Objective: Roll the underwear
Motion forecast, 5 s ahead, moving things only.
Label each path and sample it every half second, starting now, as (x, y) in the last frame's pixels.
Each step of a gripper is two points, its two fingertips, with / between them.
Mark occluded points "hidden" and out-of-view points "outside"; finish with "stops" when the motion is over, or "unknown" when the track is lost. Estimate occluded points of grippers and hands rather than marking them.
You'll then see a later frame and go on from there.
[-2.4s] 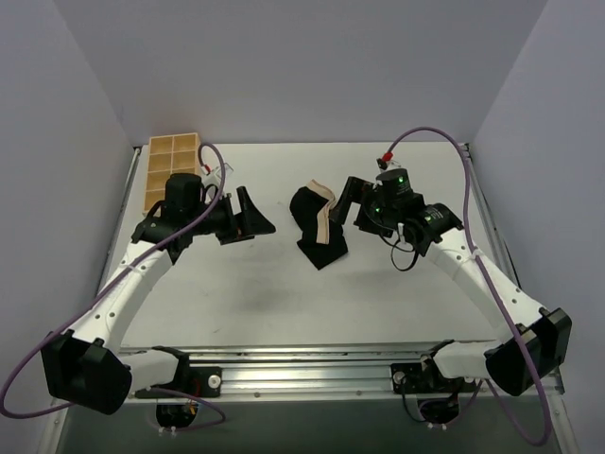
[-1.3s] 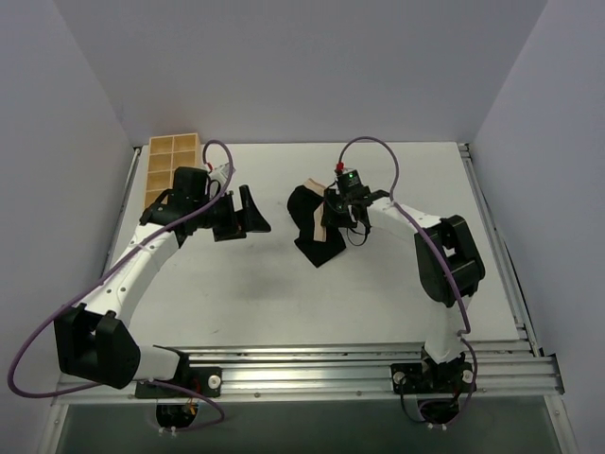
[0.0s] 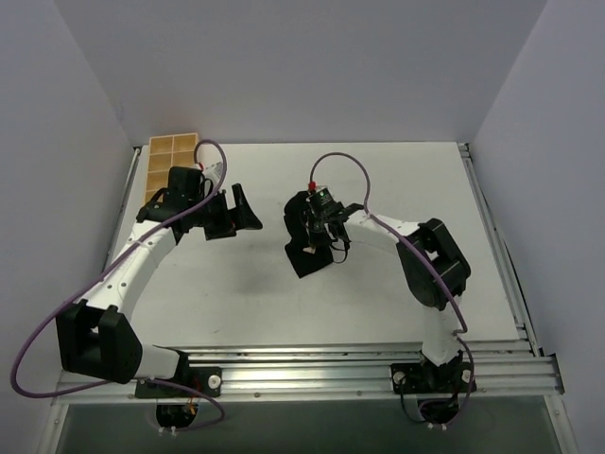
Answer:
black underwear with beige waistband: (307, 233) (315, 280) (318, 291) (319, 295) stops
robot's left gripper: (237, 233)/(262, 225) (253, 245)/(277, 239) (287, 242)/(310, 240) (308, 242)/(328, 243) (325, 248)/(325, 248) (309, 248)/(309, 248) (290, 253)/(290, 253) (283, 245)/(292, 245) (304, 244)/(319, 244) (293, 244)/(311, 245) (301, 250)/(310, 251)
robot's right gripper: (310, 243)/(310, 243) (325, 283)/(325, 283) (334, 301)/(334, 301) (335, 304)/(335, 304) (335, 304)/(338, 304) (336, 300)/(343, 299) (327, 315)/(334, 314) (335, 310)/(343, 310) (332, 312)/(342, 311) (333, 316)/(342, 315) (332, 317)/(341, 316)

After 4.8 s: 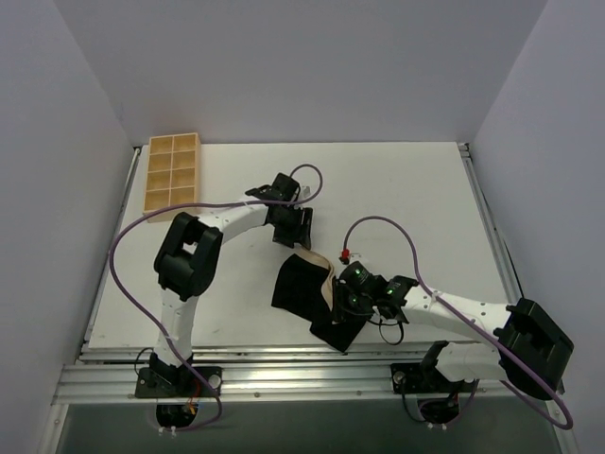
black underwear with beige waistband: (318, 297) (317, 297) (308, 273) (297, 260) (295, 257) (276, 272) (289, 278) (296, 268) stops
robot's left gripper: (294, 246)/(311, 248) (306, 253)/(306, 253) (280, 224)/(280, 224) (260, 218)/(260, 218) (250, 220)/(250, 220) (222, 237)/(222, 237) (244, 232)/(244, 232) (257, 188)/(274, 188) (252, 237)/(269, 238) (252, 240)/(269, 240) (279, 241)/(298, 244)
robot's right gripper: (333, 318)/(343, 317) (337, 317)/(338, 317) (344, 281)/(344, 281) (351, 275)/(351, 275) (352, 264)/(352, 264) (329, 296)/(329, 296) (347, 260)/(347, 260) (356, 226)/(367, 226) (348, 266)/(352, 267) (360, 270)/(363, 271) (351, 252)/(355, 253)

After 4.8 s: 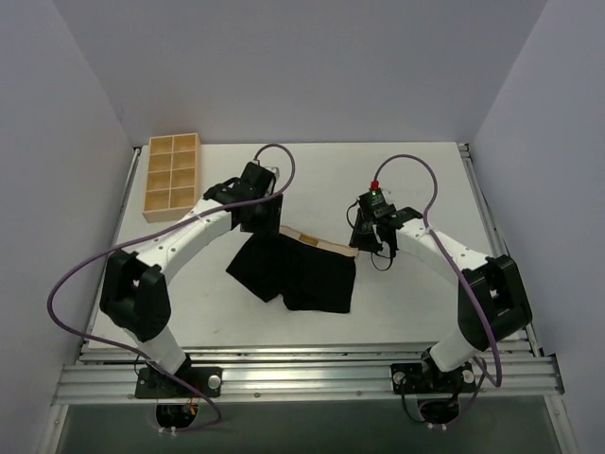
black underwear with beige waistband: (296, 268) (299, 267) (310, 265) (312, 268) (313, 269) (331, 271) (347, 276) (341, 273) (324, 266) (318, 267) (316, 268)
robot's left gripper: (260, 231)/(278, 232) (304, 271)/(325, 278) (347, 292)/(366, 303) (356, 301)/(373, 310) (344, 314)/(360, 324) (362, 319)/(362, 319) (366, 309)/(366, 309) (339, 285)/(339, 285) (322, 277)/(322, 277) (308, 285)/(310, 285) (283, 255)/(295, 253)
robot's right gripper: (353, 246)/(357, 247) (353, 254)/(356, 255) (372, 260)/(372, 260) (375, 266)/(375, 266) (375, 266)/(375, 266) (399, 267)/(399, 267) (410, 257)/(410, 257) (377, 230)/(377, 230) (348, 215)/(348, 215) (320, 220)/(320, 220) (315, 230)/(315, 230)

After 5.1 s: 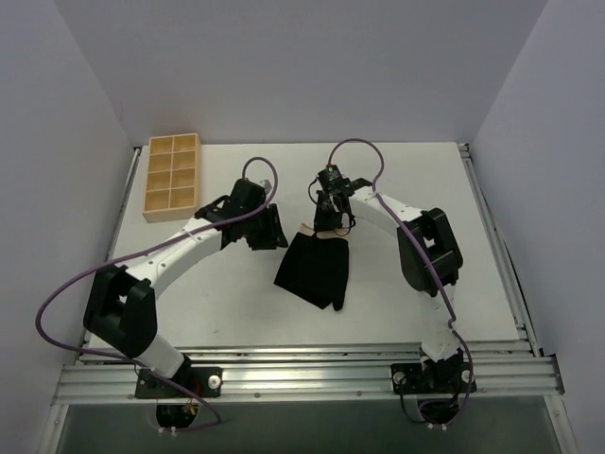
black underwear with beige waistband: (316, 268) (316, 268) (316, 268) (318, 270) (324, 274) stops
robot's left gripper: (276, 246)/(287, 244) (283, 236)/(293, 235) (291, 246)/(298, 245) (301, 253)/(302, 253) (286, 253)/(297, 250) (286, 237)/(296, 234) (293, 245)/(301, 242) (302, 241)/(302, 241) stops
robot's right gripper: (316, 229)/(316, 229) (316, 231)/(316, 231) (313, 231)/(313, 231) (312, 232)/(312, 232) (312, 242)/(312, 242) (312, 242)/(312, 242) (312, 242)/(312, 242) (310, 243)/(310, 243) (303, 242)/(306, 242) (299, 239)/(304, 240) (306, 236)/(308, 236)

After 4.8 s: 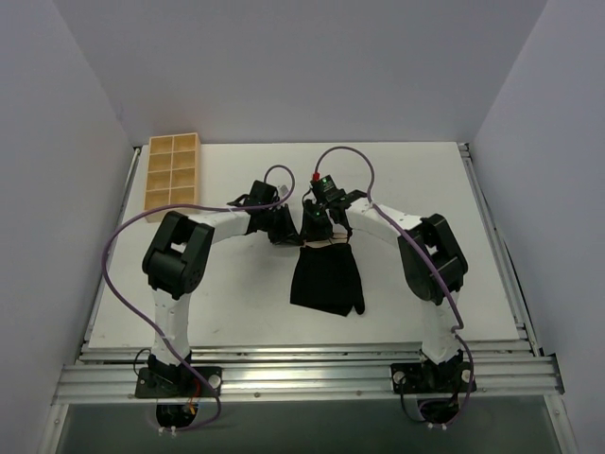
robot's right gripper: (301, 239)/(305, 239) (313, 232)/(313, 232) (316, 240)/(316, 240) (309, 240)/(309, 240) (303, 243)/(303, 243) (305, 243)/(305, 243) (318, 218)/(318, 218) (329, 229)/(329, 229) (337, 230)/(337, 230) stops

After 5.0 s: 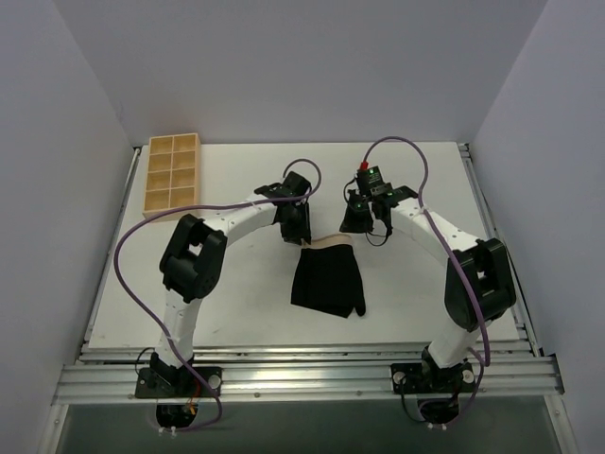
robot's left gripper: (301, 243)/(311, 241) (304, 244)/(312, 243) (309, 243)/(309, 243) (304, 245)/(304, 245) (304, 247)/(304, 247) (291, 241)/(292, 241) (284, 240)/(296, 238) (290, 240)/(297, 239) (297, 247)/(298, 246) (292, 251)/(306, 249) (292, 249)/(306, 251)
robot's right gripper: (341, 229)/(341, 229) (345, 230)/(345, 230) (346, 230)/(346, 230) (345, 234)/(345, 234) (339, 243)/(339, 243) (334, 241)/(334, 241) (333, 240)/(333, 240) (337, 235)/(337, 235) (338, 229)/(341, 229) (351, 243)/(354, 243) (358, 251)/(361, 251)

